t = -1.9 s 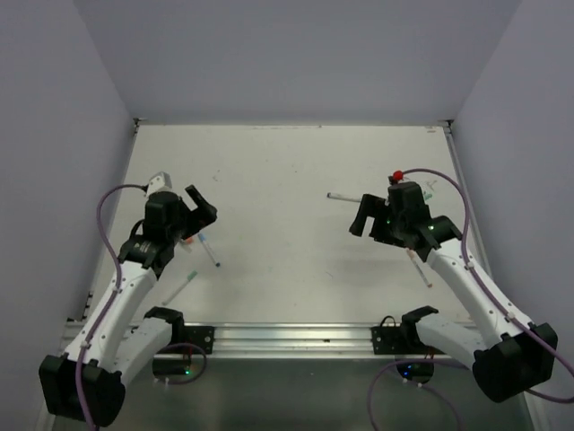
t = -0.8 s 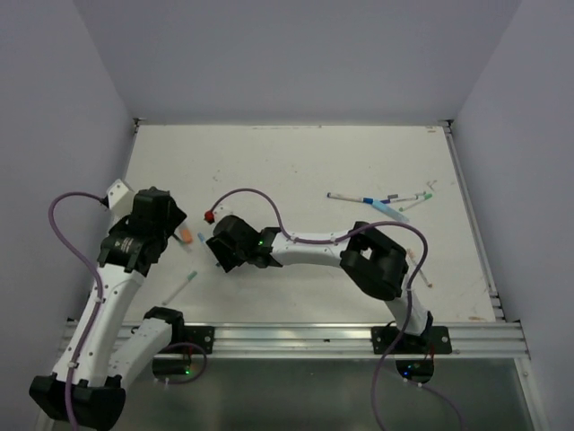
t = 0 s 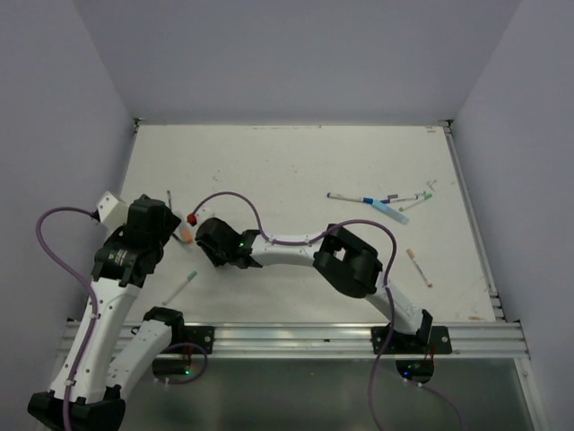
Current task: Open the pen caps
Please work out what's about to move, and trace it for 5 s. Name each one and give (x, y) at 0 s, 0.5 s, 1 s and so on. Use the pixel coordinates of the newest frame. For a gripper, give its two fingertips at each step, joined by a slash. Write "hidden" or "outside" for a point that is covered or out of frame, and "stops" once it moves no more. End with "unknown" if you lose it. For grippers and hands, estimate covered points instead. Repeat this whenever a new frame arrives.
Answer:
thin white pen with light blue tip: hidden hidden (258, 247) (256, 249) (256, 249) (255, 247) (262, 237) (274, 227) hidden (298, 217) (298, 206)
robot's left gripper: (145, 246)/(167, 218) (174, 237)/(198, 220) (234, 234)/(246, 227) (244, 230)/(250, 226) (249, 230)/(249, 229) (249, 230)/(249, 230) (255, 223)/(256, 223) (232, 194)/(232, 194) (245, 216)/(245, 216) (247, 210)/(247, 210) (239, 212)/(240, 212)
robot's right gripper: (211, 256)/(216, 251) (251, 262)/(251, 262) (261, 250)/(261, 250) (257, 249)/(257, 248) (254, 252)/(259, 249) (250, 249)/(251, 249) (260, 242)/(262, 241) (267, 252)/(268, 252) (286, 215)/(288, 215) (300, 220)/(302, 220) (300, 205)/(302, 205)

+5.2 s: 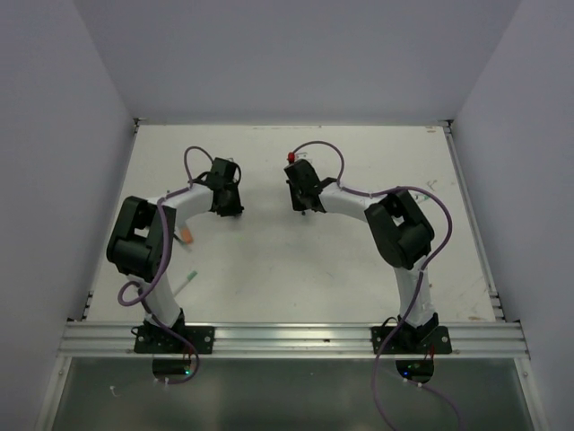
orange highlighter with grey body: (181, 225) (181, 225) (181, 225) (181, 225) (181, 225) (181, 225) (181, 225) (184, 224) (202, 213) (238, 203) (264, 217)
orange highlighter cap: (187, 236) (187, 236) (187, 236) (187, 236) (187, 236) (187, 236) (187, 236) (189, 235) (206, 227) (236, 221) (258, 236)
robot's left gripper: (235, 213)/(240, 212) (230, 213)/(241, 210) (204, 191)/(225, 185) (177, 224)/(202, 214) (178, 230)/(197, 219) (173, 229)/(190, 218) (176, 230)/(191, 221) (181, 228)/(188, 224) (191, 217)/(196, 214) (242, 212)/(247, 212) (264, 222)/(268, 223)
robot's right gripper: (298, 204)/(301, 203) (295, 205)/(302, 203) (293, 208)/(305, 204) (294, 210)/(308, 206) (299, 224)/(312, 219) (301, 224)/(315, 219) (302, 226)/(316, 221) (302, 226)/(316, 221) (303, 227)/(316, 223) (284, 209)/(300, 207) (267, 204)/(279, 205)

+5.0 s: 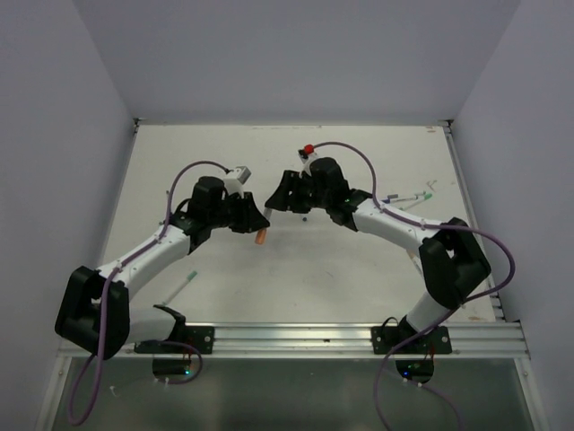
orange highlighter with grey body: (266, 218) (269, 217) (271, 216) (273, 215) (272, 210) (267, 196) (282, 169) (309, 155) (310, 192) (311, 205) (309, 209)
orange highlighter cap: (260, 237) (264, 236) (268, 235) (269, 233) (268, 228) (264, 214) (265, 218) (270, 236) hidden hidden hidden
robot's left gripper: (264, 222)/(269, 223) (267, 222)/(272, 222) (258, 228)/(272, 231) (267, 233)/(273, 235) (271, 232)/(275, 233) (259, 213)/(265, 214) (265, 216)/(270, 217) (259, 231)/(265, 232) (219, 220)/(226, 219) (218, 220)/(224, 218) (217, 215)/(223, 214)
robot's right gripper: (266, 204)/(278, 205) (262, 212)/(263, 212) (265, 209)/(268, 210) (265, 208)/(268, 208) (269, 203)/(272, 204) (258, 184)/(261, 185) (266, 173)/(270, 174) (299, 144)/(302, 145) (306, 186)/(309, 186) (307, 202)/(310, 202) (305, 204)/(308, 203)

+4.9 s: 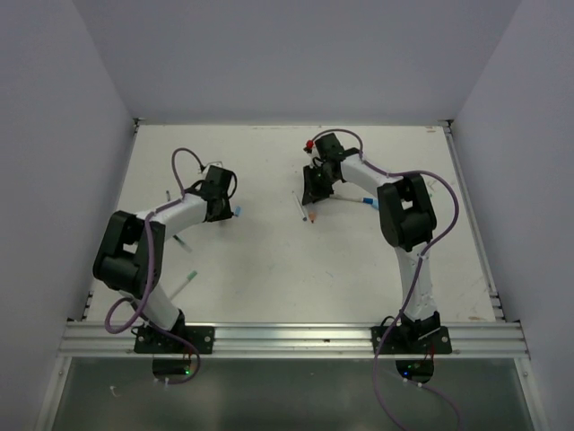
white marker with dark blue end: (348, 198) (348, 198) (348, 198) (348, 198) (348, 198) (348, 199) (348, 201) (346, 208) (340, 218) (319, 225) (289, 238)
dark blue marker cap: (368, 200) (368, 200) (368, 200) (368, 200) (368, 200) (368, 201) (368, 202) (364, 196) hidden (317, 206) (282, 222)
robot's left gripper: (218, 215)/(224, 214) (218, 215)/(226, 213) (212, 216)/(230, 213) (211, 198)/(232, 193) (225, 204)/(246, 201) (238, 208)/(259, 207) (235, 207)/(256, 205) (231, 207)/(253, 205) (239, 210)/(260, 209) (260, 213)/(278, 213) (274, 213)/(288, 211)
robot's right gripper: (305, 203)/(308, 203) (301, 204)/(306, 204) (302, 203)/(314, 203) (330, 181)/(352, 189) (341, 180)/(358, 197) (341, 184)/(353, 201) (342, 195)/(352, 207) (345, 208)/(347, 210) (344, 220)/(347, 221) (313, 224)/(316, 224) (286, 237)/(288, 236)

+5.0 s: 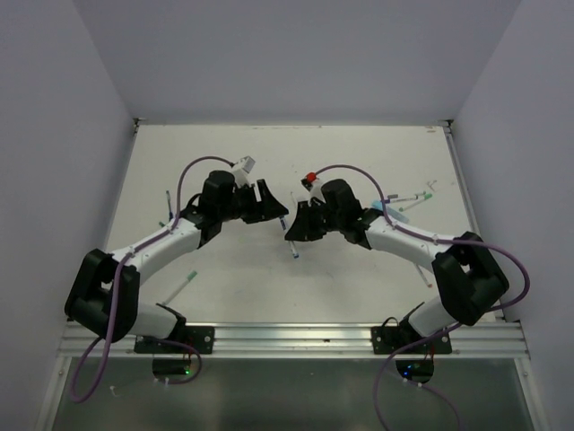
white marker with dark blue end: (289, 238) (287, 237) (287, 238) (286, 240) (285, 239) (284, 236) (283, 231) (281, 238) (332, 203) (327, 215) (323, 210)
dark blue marker cap: (283, 222) (281, 221) (281, 222) (281, 223) (280, 222) (279, 221) hidden (240, 188) hidden hidden hidden
robot's left gripper: (274, 213)/(287, 211) (278, 215)/(287, 212) (280, 216)/(287, 214) (283, 215)/(285, 214) (283, 215)/(286, 214) (278, 213)/(280, 211) (267, 205)/(269, 203) (239, 185)/(242, 183) (207, 207)/(210, 206) (209, 218)/(212, 217) (213, 217)/(216, 216)
robot's right gripper: (287, 236)/(289, 236) (285, 236)/(287, 236) (284, 238)/(286, 238) (284, 239)/(286, 238) (280, 238)/(285, 237) (280, 234)/(283, 232) (272, 226)/(275, 224) (275, 238)/(277, 237) (328, 202)/(332, 202) (325, 214)/(328, 214) (319, 209)/(322, 209)

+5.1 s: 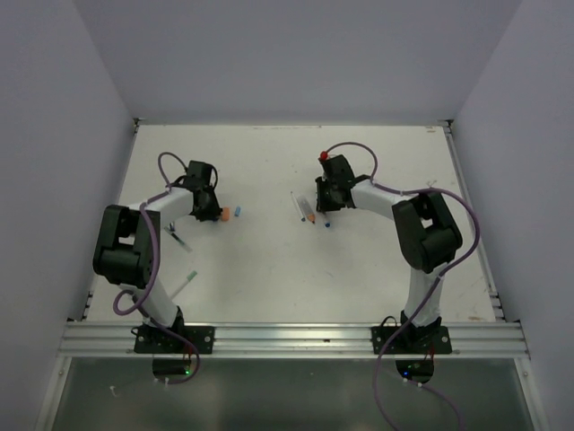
slim blue ballpoint pen: (170, 211) (170, 211) (170, 211) (170, 211) (170, 211) (170, 211) (171, 211) (176, 209) (190, 193) (247, 199) (263, 204)
robot's left gripper: (213, 217)/(217, 216) (210, 218)/(222, 214) (204, 215)/(221, 209) (178, 202)/(198, 193) (154, 199)/(174, 190) (160, 203)/(176, 196) (167, 204)/(174, 201) (172, 201)/(172, 201) (186, 182)/(187, 182) (252, 193)/(253, 193) (264, 193)/(265, 192)
robot's right gripper: (319, 209)/(322, 208) (316, 208)/(320, 208) (316, 210)/(323, 210) (296, 208)/(304, 206) (296, 227)/(304, 225) (297, 230)/(305, 228) (297, 231)/(305, 229) (298, 230)/(306, 228) (293, 223)/(302, 220) (269, 208)/(278, 206) (259, 210)/(267, 210)

